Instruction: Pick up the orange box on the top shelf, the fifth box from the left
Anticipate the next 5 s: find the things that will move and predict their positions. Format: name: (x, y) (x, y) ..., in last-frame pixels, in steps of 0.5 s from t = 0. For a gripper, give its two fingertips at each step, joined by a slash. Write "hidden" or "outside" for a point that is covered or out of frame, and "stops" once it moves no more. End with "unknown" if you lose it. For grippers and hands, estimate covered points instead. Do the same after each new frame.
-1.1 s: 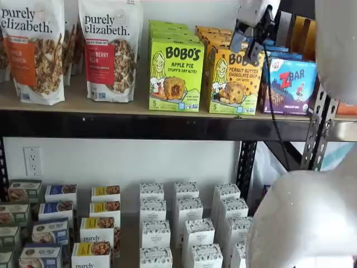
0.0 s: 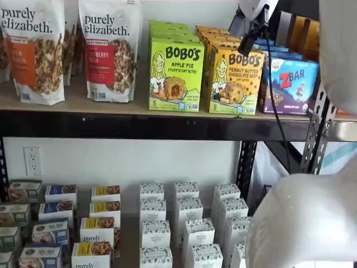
robot gripper: (243, 54)/(233, 36) (242, 54)/(233, 36) (242, 58)/(233, 39) (241, 64)/(232, 44) (241, 69)/(231, 48) (240, 71)/(231, 50) (240, 74)/(231, 54) (241, 77)/(232, 59) (238, 79)/(233, 66) (236, 78)/(234, 69) (236, 78)/(234, 69)

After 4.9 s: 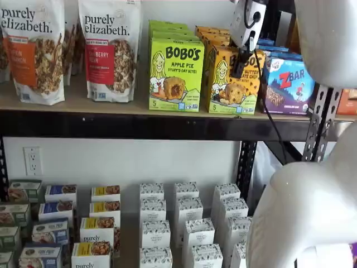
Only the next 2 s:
orange Bobo's peanut butter chocolate chip box: (235, 80) (235, 80) (235, 79) (238, 77) (244, 75)
robot gripper: (236, 78)/(234, 69) (236, 77)/(234, 69) (236, 76)/(234, 67) (239, 73)/(236, 64) (245, 70)/(242, 61)

